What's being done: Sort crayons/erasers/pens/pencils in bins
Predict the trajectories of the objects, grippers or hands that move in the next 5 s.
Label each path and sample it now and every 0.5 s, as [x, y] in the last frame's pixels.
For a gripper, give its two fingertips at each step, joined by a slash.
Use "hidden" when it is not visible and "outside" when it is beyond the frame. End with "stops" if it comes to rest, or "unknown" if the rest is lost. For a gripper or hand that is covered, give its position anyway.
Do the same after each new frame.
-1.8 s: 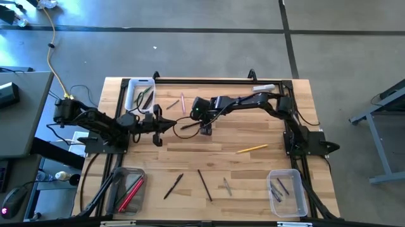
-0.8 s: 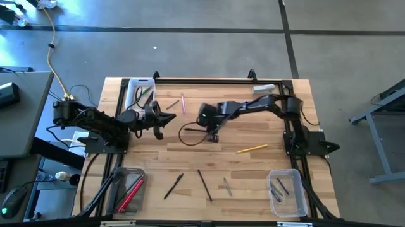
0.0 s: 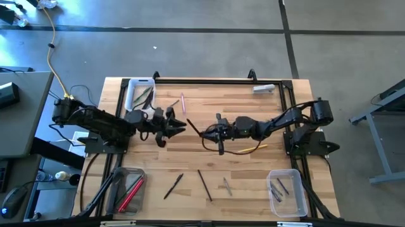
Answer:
dark green pen: [194, 127] [194, 129] [193, 127] [193, 125] hidden [141, 95] [141, 96] [142, 96] hidden [142, 96] [142, 96]
robot's left gripper: [186, 125]/[185, 129] [193, 126]/[192, 132] [193, 126]/[193, 128] [190, 112]/[190, 112] [163, 90]/[163, 90] [152, 85]/[152, 86] [148, 89]/[149, 89] [146, 88]/[148, 90] [170, 96]/[171, 97] [174, 122]/[174, 122] [173, 125]/[173, 125]
robot's right gripper: [200, 135]/[200, 135] [199, 136]/[199, 136] [199, 137]/[199, 137] [200, 140]/[200, 133] [201, 140]/[201, 136] [201, 139]/[201, 138] [201, 139]/[201, 139] [201, 140]/[201, 140] [213, 142]/[213, 142] [226, 162]/[226, 162] [227, 184]/[229, 182]

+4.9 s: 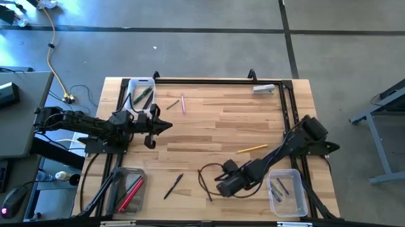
robot's right gripper: [228, 181]/[229, 180] [226, 184]/[231, 181] [225, 186]/[230, 183] [230, 184]/[230, 184] [241, 181]/[242, 180] [271, 183]/[272, 183] [275, 187]/[276, 187] [280, 191]/[283, 188] [262, 168]/[262, 168] [248, 152]/[249, 148] [243, 153]/[243, 148]

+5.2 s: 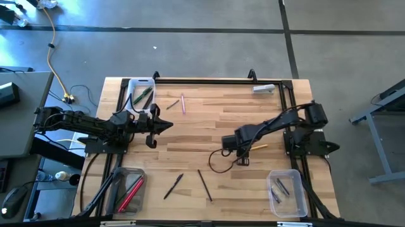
yellow pencil: [252, 149] [252, 151] hidden hidden [192, 131] [192, 132] [192, 132] [181, 140] [156, 161] [131, 185] hidden
robot's left gripper: [173, 125]/[173, 125] [173, 125]/[173, 125] [173, 121]/[173, 121] [174, 123]/[173, 125] [185, 132]/[184, 138] [194, 135]/[193, 140] [194, 134]/[194, 134] [188, 138]/[188, 138] [153, 165]/[153, 165] [131, 185]/[131, 185] [127, 187]/[127, 187]
robot's right gripper: [241, 154]/[242, 149] [242, 153]/[242, 152] [232, 146]/[232, 146] [201, 135]/[201, 135] [191, 129]/[191, 129] [191, 130]/[191, 130] [192, 134]/[192, 130] [219, 126]/[219, 121] [219, 133]/[219, 133] stops

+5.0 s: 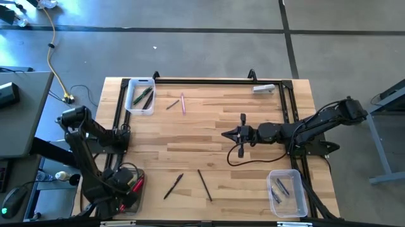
pink pen: [183, 103] [183, 103] [183, 103] [183, 103] hidden hidden hidden [180, 102] [166, 96] hidden hidden
robot's left gripper: [127, 187]/[127, 187] [125, 187]/[127, 189] [139, 184]/[141, 187] [177, 133]/[177, 133] [187, 111]/[187, 111] [184, 104]/[187, 105] [183, 105]/[186, 107] [186, 107]/[186, 107] [160, 90]/[160, 91] [146, 94]/[146, 94] [146, 99]/[147, 100]

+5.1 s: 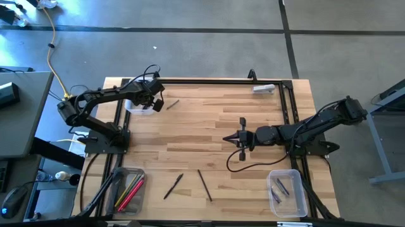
dark grey crayon: [173, 105] [173, 105] [173, 105] [173, 105] [173, 105] [173, 105] [173, 105] [174, 107] hidden [218, 132] [221, 132]
robot's left gripper: [146, 100]/[147, 100] [146, 97]/[148, 98] [167, 104]/[167, 104] [173, 106]/[174, 107] [172, 102]/[174, 105] [174, 102]/[175, 104] [173, 102]/[175, 105] [177, 110]/[177, 110] [184, 115]/[184, 116] [209, 128]/[209, 129] [225, 129]/[225, 129]
robot's right gripper: [223, 139]/[223, 139] [223, 139]/[223, 139] [223, 138]/[223, 138] [223, 138]/[223, 138] [223, 138]/[223, 138] [223, 138]/[223, 138] [223, 138]/[223, 138] [223, 138]/[223, 138] [223, 138]/[223, 138] [224, 136]/[224, 136] [226, 131]/[228, 127]

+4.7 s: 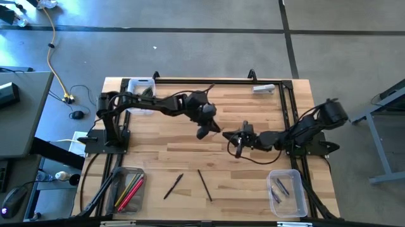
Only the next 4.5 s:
dark grey crayon: [218, 132] [223, 131] [226, 132] [229, 134] [233, 133] hidden hidden hidden hidden hidden
robot's left gripper: [219, 131]/[219, 131] [226, 129]/[226, 130] [228, 133]/[228, 134] [229, 133]/[229, 133] [225, 124]/[224, 128] [225, 128]/[225, 129] [215, 130]/[215, 130] [214, 134]/[214, 134] [212, 142]/[212, 142] [195, 154]/[195, 154]
robot's right gripper: [222, 134]/[222, 134] [229, 130]/[231, 124] [228, 130]/[230, 124] [226, 127]/[227, 127] [233, 128]/[233, 127] [239, 147]/[239, 146] [270, 186]/[270, 186] [280, 186]/[280, 186] [280, 186]/[284, 182] [247, 171]/[247, 170]

